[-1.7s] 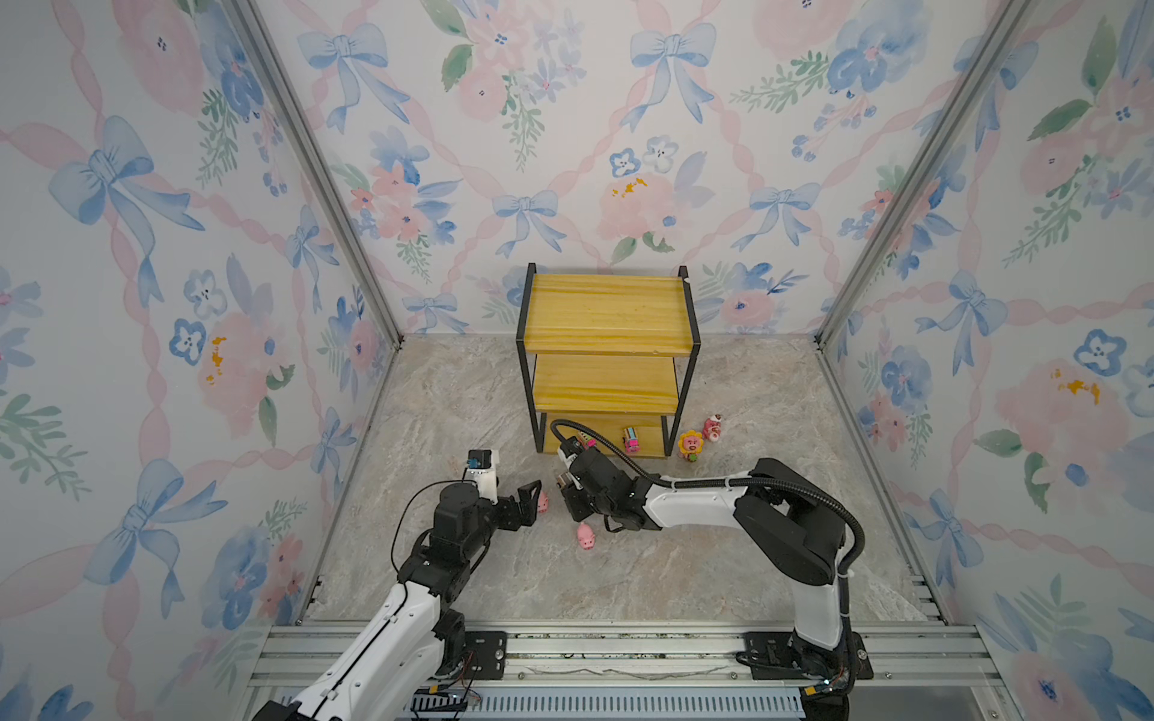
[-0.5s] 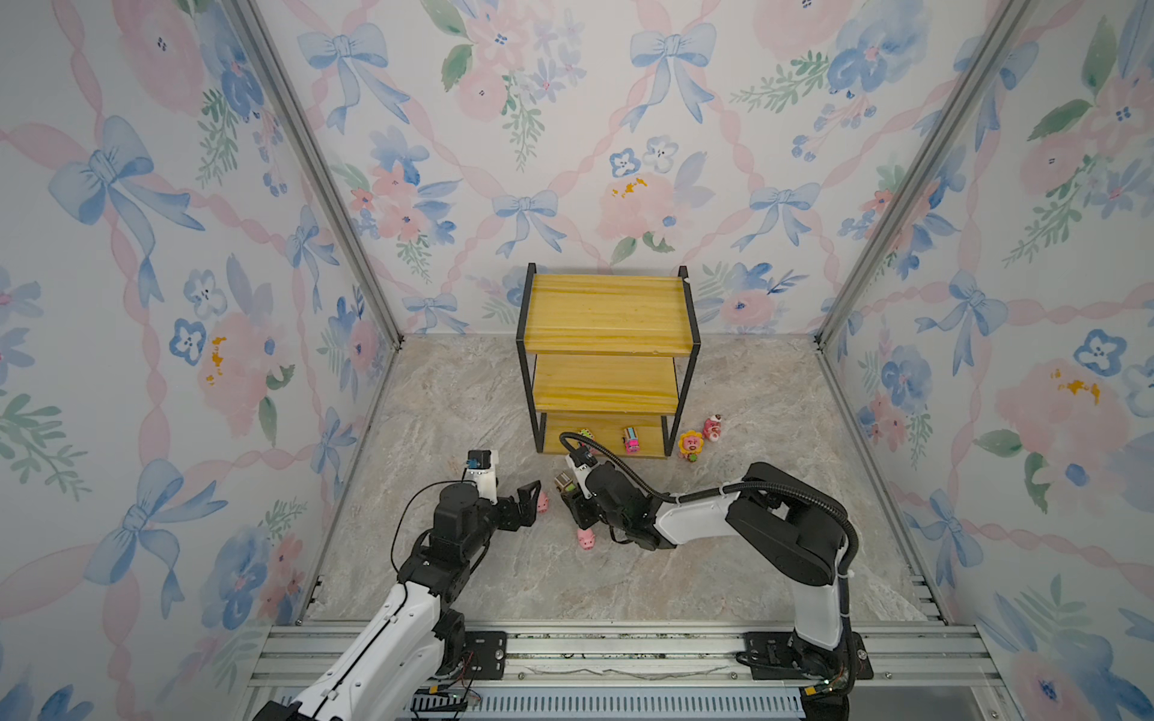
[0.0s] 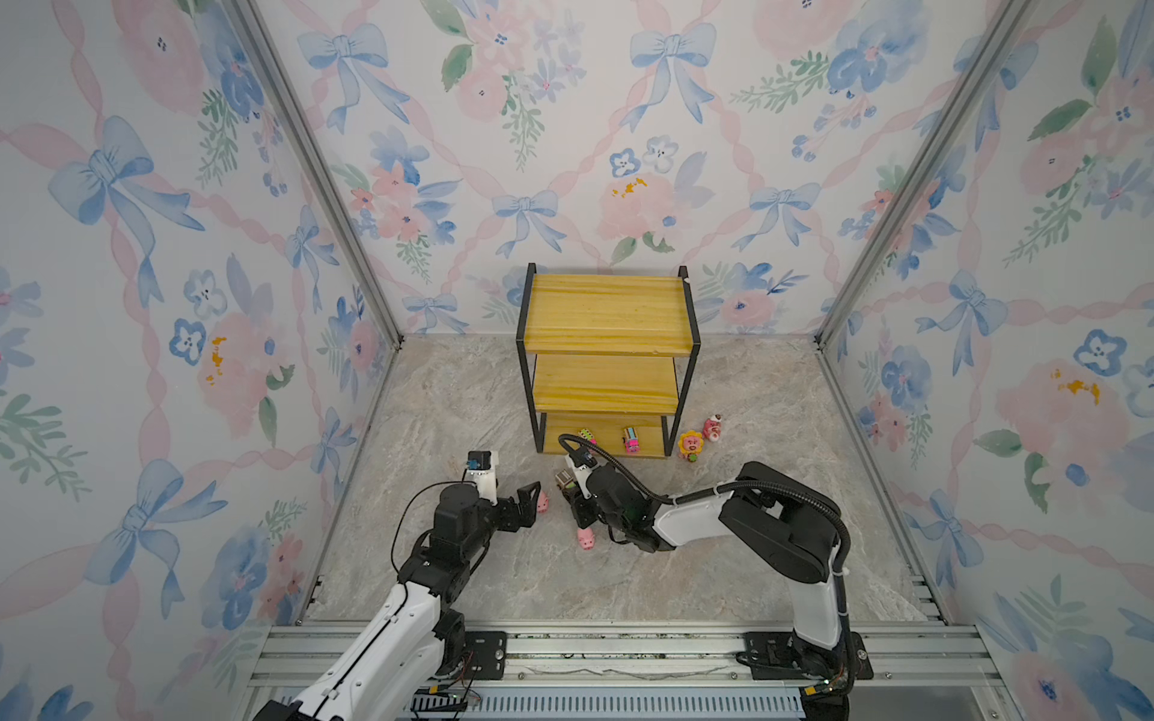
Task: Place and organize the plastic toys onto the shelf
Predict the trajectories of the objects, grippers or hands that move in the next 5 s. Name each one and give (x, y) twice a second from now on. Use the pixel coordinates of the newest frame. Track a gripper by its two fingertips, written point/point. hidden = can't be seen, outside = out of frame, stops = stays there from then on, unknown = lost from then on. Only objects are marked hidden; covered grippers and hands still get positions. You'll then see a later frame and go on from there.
green toy car: (566, 479) (564, 474) (563, 468) (559, 454) (557, 448) (559, 445) (557, 444) stops
robot's right gripper: (564, 493)/(574, 486) (565, 494)/(574, 488) (560, 482)/(570, 477) (554, 464)/(565, 459) (553, 459)/(564, 455) (555, 457)/(566, 453) stops

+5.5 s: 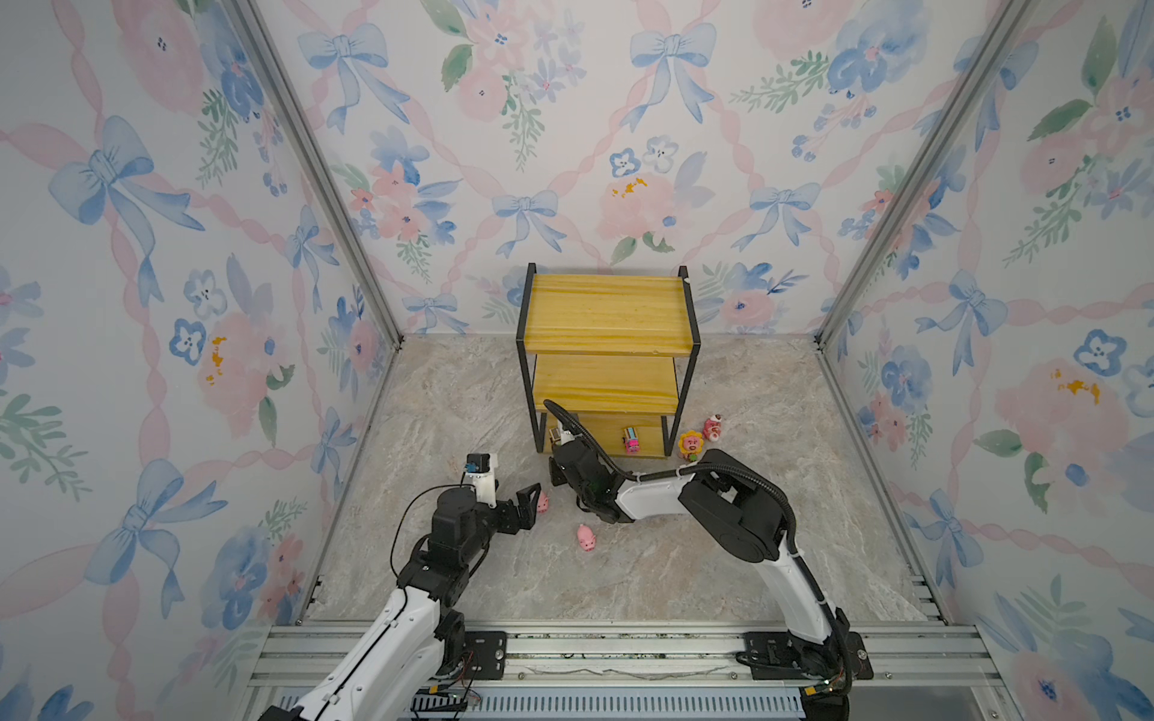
robot's right gripper: (554, 446)/(565, 443) (554, 441)/(565, 440) (553, 439)/(563, 437) (551, 438)/(562, 437) (549, 435)/(559, 434) (548, 435)/(560, 434) (546, 435)/(565, 433) (546, 439)/(569, 435) (552, 469)/(577, 460) (588, 453)/(618, 442) (641, 496)/(662, 487)

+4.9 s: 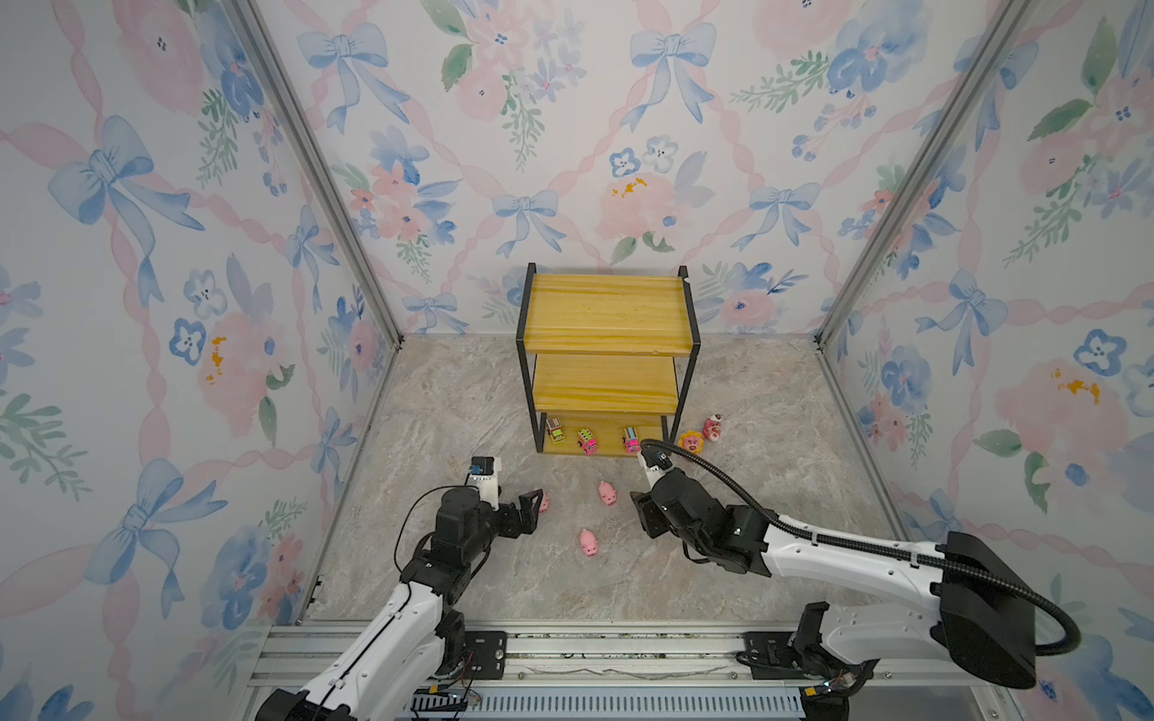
robot's right gripper: (632, 495)/(655, 483) (650, 489)/(668, 483) (627, 502)/(641, 495) (611, 502)/(622, 495) (602, 502)/(612, 495) (601, 501)/(611, 495) (601, 496)/(614, 488) (602, 504)/(615, 496) (600, 504)/(614, 497) stops

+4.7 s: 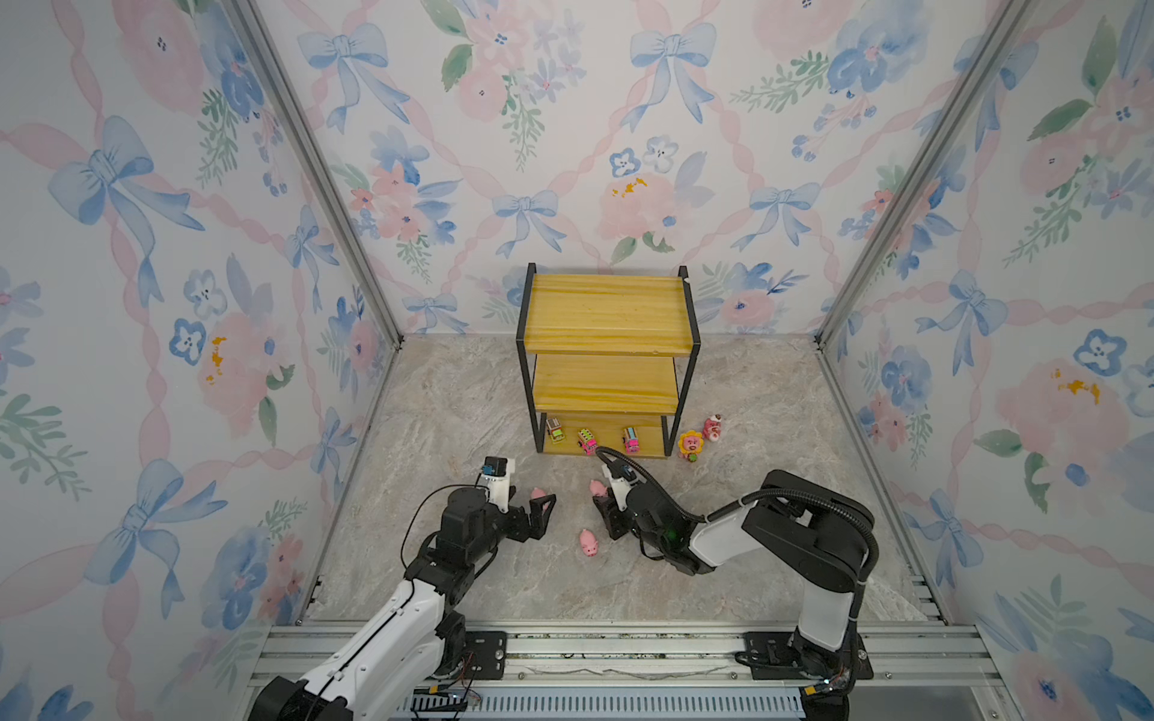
pink pig toy: (599, 490) (601, 481) (603, 471) (613, 446) (630, 411) (637, 394) (638, 384) (635, 382) (634, 380) (636, 376) (636, 371)
robot's right gripper: (594, 501)/(606, 494) (598, 499)/(605, 495) (604, 501)/(611, 497) (606, 457)/(613, 452) (632, 416)/(641, 412) (634, 408)/(643, 405) (634, 390)/(643, 389) (632, 391)/(640, 390) (633, 390)/(642, 389) (635, 385)/(643, 384) (633, 380)/(641, 379)

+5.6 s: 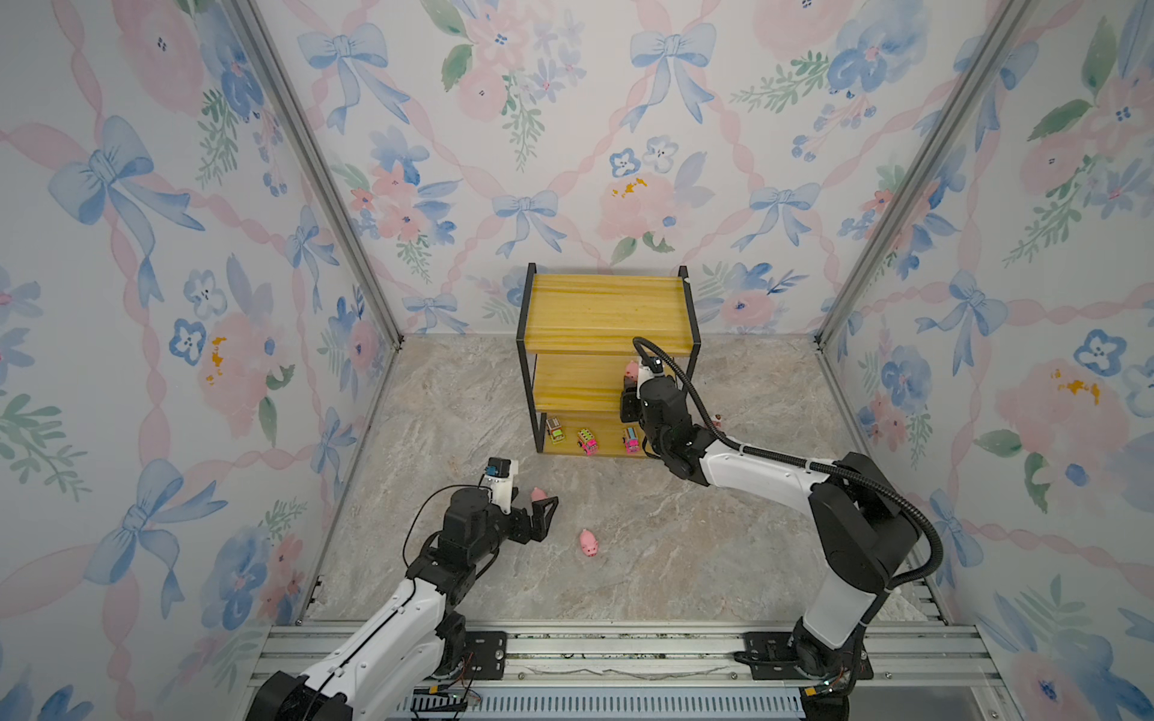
pink pig toy: (588, 543) (588, 543) (588, 543) (588, 543) (588, 543) (588, 543) (586, 540) (585, 533) (584, 492) (587, 412) (585, 392)
robot's right gripper: (626, 378)/(643, 376) (621, 388)/(648, 384) (633, 428)/(667, 421) (667, 507)/(694, 494) (607, 558)/(626, 539) (581, 562)/(600, 543) (578, 558)/(595, 543) (580, 549)/(589, 541) (580, 504)/(589, 496) (583, 413)/(594, 406) (577, 406)/(588, 400)

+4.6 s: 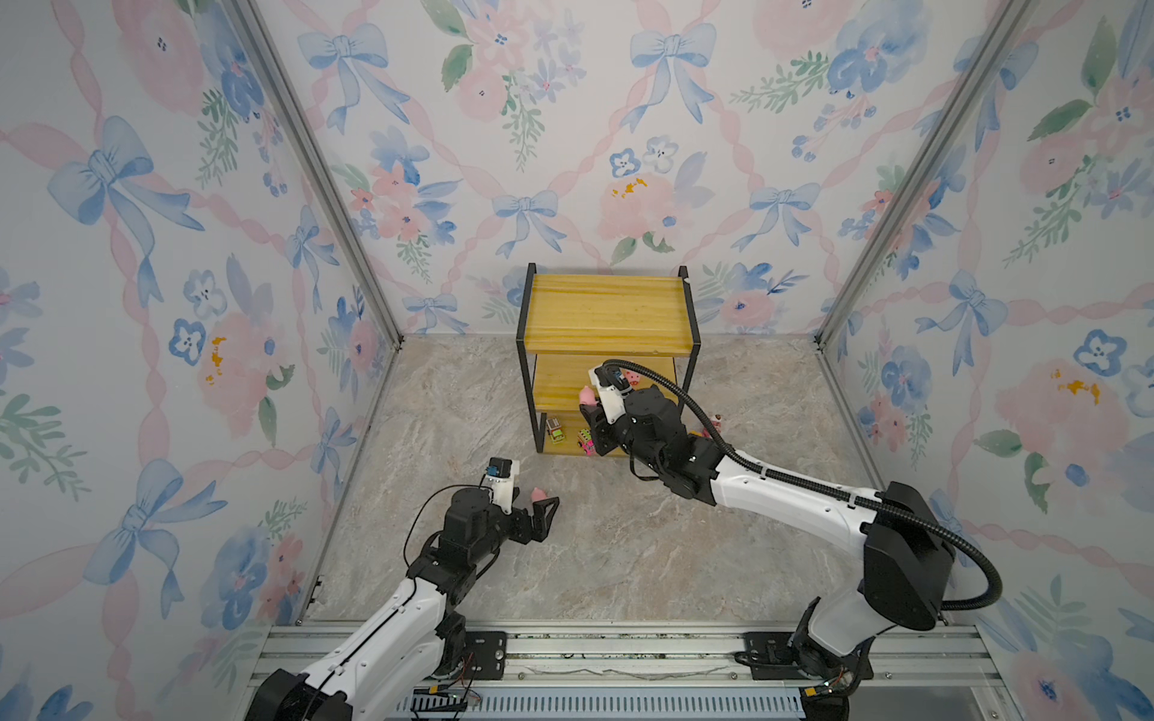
pink pig toy: (588, 397) (584, 391) (584, 388) (588, 385) (591, 381) (594, 379) stops
robot's right gripper: (582, 407)/(593, 401) (577, 401)/(588, 395) (578, 394)/(590, 390) (584, 391)/(595, 387) (585, 386)/(596, 383) (591, 384)/(603, 382) (590, 380)/(602, 379) (592, 376)/(604, 375) (586, 375)/(608, 372) (586, 383)/(617, 379) (592, 437)/(627, 421)

